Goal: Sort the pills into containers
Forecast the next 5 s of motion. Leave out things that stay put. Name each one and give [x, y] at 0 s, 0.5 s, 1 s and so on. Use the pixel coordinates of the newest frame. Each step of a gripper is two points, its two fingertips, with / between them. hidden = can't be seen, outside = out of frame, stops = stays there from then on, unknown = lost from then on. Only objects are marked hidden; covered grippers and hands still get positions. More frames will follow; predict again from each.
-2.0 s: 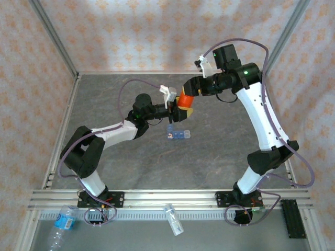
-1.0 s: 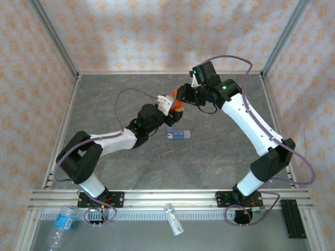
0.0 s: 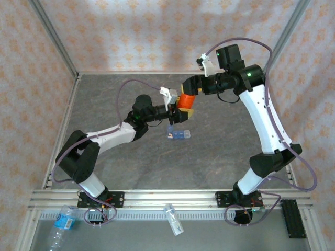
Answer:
orange pill bottle: [187, 98] [187, 98] [185, 99] [181, 98] [184, 97] [188, 98] [188, 98] [187, 97] [196, 96] [210, 103] [212, 111]
robot's left gripper: [190, 102]/[193, 110] [190, 103]/[193, 110] [187, 103]/[192, 110] [180, 101]/[187, 107] [187, 100]/[191, 107] [191, 103]/[194, 110] [191, 103]/[194, 110] [191, 102]/[194, 109] [178, 101]/[188, 114] [159, 97]/[174, 108] [150, 101]/[168, 110]
robot's right gripper: [183, 90]/[195, 89] [183, 94]/[191, 93] [182, 94]/[190, 94] [179, 93]/[190, 96] [188, 78]/[204, 78] [185, 91]/[197, 90] [183, 97]/[194, 96] [185, 96]/[192, 96] [195, 87]/[204, 87] [207, 99]/[216, 100] [210, 107]/[218, 109]

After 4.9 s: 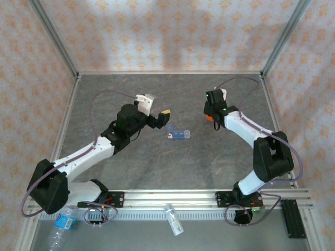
robot's left gripper: [151, 101]/[168, 110] [148, 100]/[166, 109] [148, 99]/[166, 107] [146, 97]/[165, 104] [146, 92]/[166, 97] [147, 96]/[165, 99] [149, 106]/[165, 107] [152, 112]/[166, 113] [156, 114]/[165, 115] [165, 121]/[165, 121] [169, 121]/[169, 121]
robot's right gripper: [210, 106]/[218, 108] [210, 109]/[218, 111] [208, 110]/[221, 113] [206, 84]/[221, 89] [184, 108]/[197, 111] [186, 127]/[197, 129] [187, 132]/[197, 133] stops

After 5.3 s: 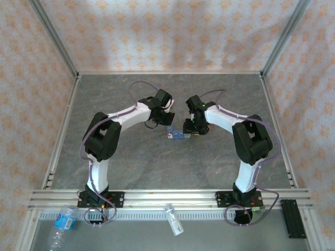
robot's left gripper: [170, 122]/[170, 122] [171, 126]/[171, 126] [171, 123]/[171, 123] [170, 120]/[170, 120] [169, 122]/[169, 122] [171, 124]/[171, 124] [171, 129]/[171, 129] [171, 133]/[171, 133] stops

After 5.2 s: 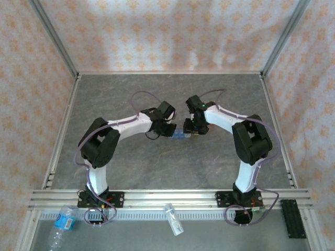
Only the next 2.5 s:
robot's left gripper: [171, 133]/[171, 133] [161, 101]/[175, 105] [121, 87]/[144, 88] [101, 98]/[123, 97] [90, 119]/[110, 117] [94, 123]/[113, 122]
robot's right gripper: [187, 133]/[195, 133] [185, 123]/[194, 124] [201, 85]/[220, 90] [242, 94]/[261, 104] [247, 108]/[264, 119] [241, 116]/[258, 125]

